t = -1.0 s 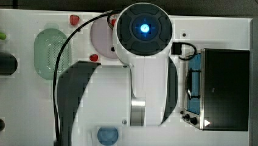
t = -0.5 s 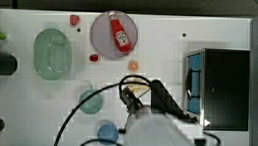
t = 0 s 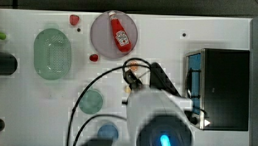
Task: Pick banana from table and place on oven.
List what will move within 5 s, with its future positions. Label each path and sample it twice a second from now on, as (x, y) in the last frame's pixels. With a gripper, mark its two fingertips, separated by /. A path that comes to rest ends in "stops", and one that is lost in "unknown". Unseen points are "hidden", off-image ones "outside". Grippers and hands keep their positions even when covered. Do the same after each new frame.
yellow peeled toy banana: (136, 86) (136, 86) hidden hidden hidden hidden hidden (192, 73) (224, 85) hidden hidden
gripper: (148, 102)/(132, 79) (141, 96)/(130, 80) (139, 99)/(130, 85) (136, 96)/(129, 87) (137, 89)/(134, 85) (134, 91)/(130, 85) (143, 72)/(138, 64) (194, 80)/(190, 70) (239, 98)/(234, 90) (242, 105)/(232, 96) (239, 94)/(220, 81)

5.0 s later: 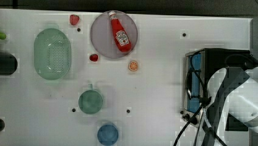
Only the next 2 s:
gripper: (237, 94)/(219, 81) (221, 79)/(201, 66) (167, 67)/(148, 49) (144, 86)/(122, 65) (168, 93)/(147, 68)

